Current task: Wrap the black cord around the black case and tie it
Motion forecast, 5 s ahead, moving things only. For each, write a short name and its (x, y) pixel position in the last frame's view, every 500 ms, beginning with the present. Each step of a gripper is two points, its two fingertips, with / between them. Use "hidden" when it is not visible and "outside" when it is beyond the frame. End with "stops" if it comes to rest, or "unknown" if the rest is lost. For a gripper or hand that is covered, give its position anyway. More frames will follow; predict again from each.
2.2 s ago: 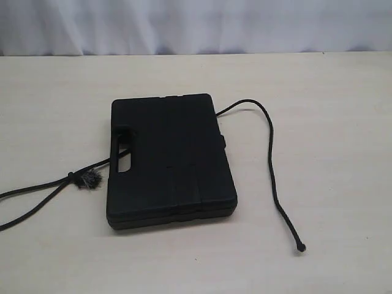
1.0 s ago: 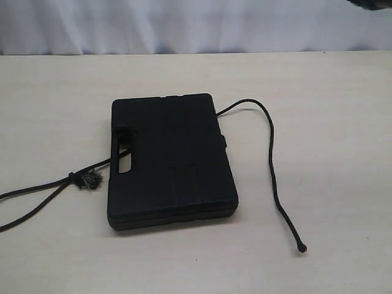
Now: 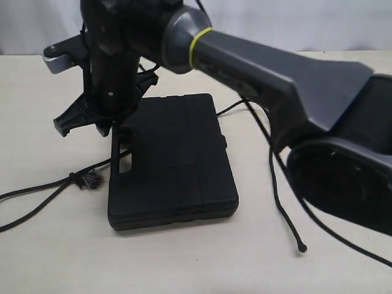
black plastic case: (170, 161) (170, 161) (170, 161) (171, 159) (168, 146) (163, 126) (170, 120) (183, 114) (186, 110) (188, 105) (190, 101)
black cord: (153, 168) (153, 168) (153, 168) (153, 168) (151, 166) (147, 160) (146, 158) (142, 155) stops
robot's left gripper: outside outside outside outside outside outside (68, 97)/(68, 97) (119, 140)/(119, 140) (156, 108)/(156, 108) (159, 102)/(159, 102) (165, 97)/(165, 97)
robot's right gripper: (103, 130)/(116, 122) (97, 157)/(121, 146) (103, 157)/(118, 152) (106, 154)/(119, 151) (86, 119)/(98, 115) (108, 81)/(121, 78) (126, 69)/(139, 68) (141, 63)/(153, 61) (141, 63)/(153, 61) (135, 56)/(165, 53) (144, 22)/(181, 15)

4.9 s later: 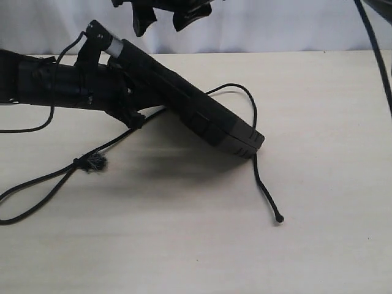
robot's right gripper: (138, 30)/(175, 26) (196, 36)/(232, 17) (240, 74)/(272, 37) (235, 132)/(268, 91) (237, 120)/(280, 87) (232, 126)/(272, 87) (230, 128)/(270, 87) (229, 132)/(268, 91) (216, 142)/(250, 97) (214, 138)/(249, 93) (210, 149)/(235, 103)

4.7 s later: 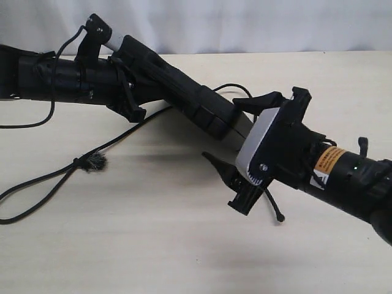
black plastic case: (192, 97) (190, 98) (191, 96) (191, 89) stops
black cord: (143, 153) (143, 153) (145, 153) (145, 153) (145, 153) (145, 153) (147, 156) (167, 166) (201, 177) stops
robot's left gripper: (166, 90)/(166, 90) (166, 90)/(166, 90) (166, 90)/(166, 90) (132, 64)/(147, 78) (54, 132)/(59, 145) (63, 146)/(55, 160) (82, 142)/(71, 151) (143, 174)/(132, 182) (162, 155)/(151, 164) (159, 170)/(147, 179) (164, 168)/(154, 180)
robot's right gripper: (208, 148)/(239, 100) (205, 138)/(229, 95) (205, 129)/(225, 98) (200, 110)/(227, 85) stops

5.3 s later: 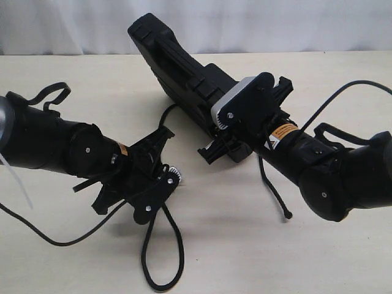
black cord: (201, 177) (201, 177) (201, 177) (201, 177) (202, 177) (204, 176) (205, 175) (212, 170) (189, 118) (188, 113) (190, 110)
robot's left gripper: (163, 172)/(153, 184) (175, 154)/(162, 176) (188, 179)/(168, 193) (168, 176)/(148, 190) (168, 183)/(147, 195) (176, 192)/(156, 205) (175, 181)/(157, 194) (165, 181)/(163, 183) (87, 107)/(87, 110) (78, 100)/(79, 102) (73, 105)/(75, 107)

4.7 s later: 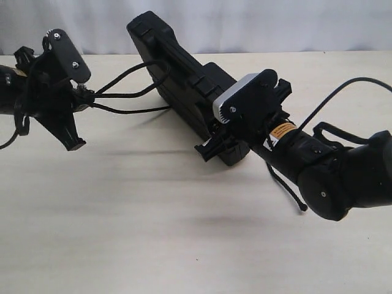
black plastic case: (189, 89) (189, 89) (189, 89) (184, 93) (180, 96) (181, 99) (181, 101) (183, 103) (184, 105) (184, 105) (183, 110)
black cord: (187, 111) (191, 110) (201, 107) (203, 106) (203, 106) (202, 107) (199, 109) (199, 109) (198, 109) stops
robot's left gripper: (85, 103)/(86, 105) (86, 102)/(87, 104) (108, 93)/(109, 95) (136, 73)/(138, 75) (135, 84)/(136, 86) (144, 84)/(145, 85) (133, 83)/(134, 84) (132, 85)/(133, 86) (131, 86)/(132, 87) (130, 87)/(131, 88) (125, 85)/(132, 92)
robot's right gripper: (198, 106)/(226, 85) (198, 105)/(226, 84) (198, 105)/(226, 84) (194, 109)/(222, 86) (180, 126)/(203, 95) (178, 125)/(202, 91) (170, 140)/(199, 93) (187, 56)/(236, 26) (183, 50)/(216, 46) (195, 69)/(228, 63) (202, 71)/(204, 71)

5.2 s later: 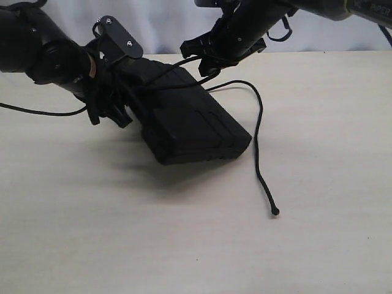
black plastic case: (183, 113) (181, 133) (181, 133) (181, 133) (181, 133) (181, 133) (181, 133) (184, 134) (186, 135) (187, 136) (199, 140)
black cord: (196, 113) (196, 118) (196, 117) (196, 117) (196, 117) (196, 117) (197, 118) (200, 124) (202, 129) (209, 128) (215, 124)
robot's left gripper: (108, 84)/(125, 106) (95, 84)/(113, 112) (130, 90)/(149, 116) (144, 107)/(159, 132) (155, 104)/(169, 128) (161, 116)/(164, 121) (163, 118)/(165, 124) (170, 125)/(171, 131) (170, 125)/(171, 132) (171, 125)/(172, 132) (179, 128)/(179, 135)
robot's right gripper: (202, 71)/(204, 71) (190, 73)/(192, 73) (188, 67)/(190, 66) (188, 67)/(190, 66) (186, 66)/(188, 66) (177, 66)/(197, 65) (257, 38)/(290, 31) (266, 110)/(295, 109) (256, 117)/(274, 118) (257, 124)/(260, 125) (269, 84)/(272, 85)

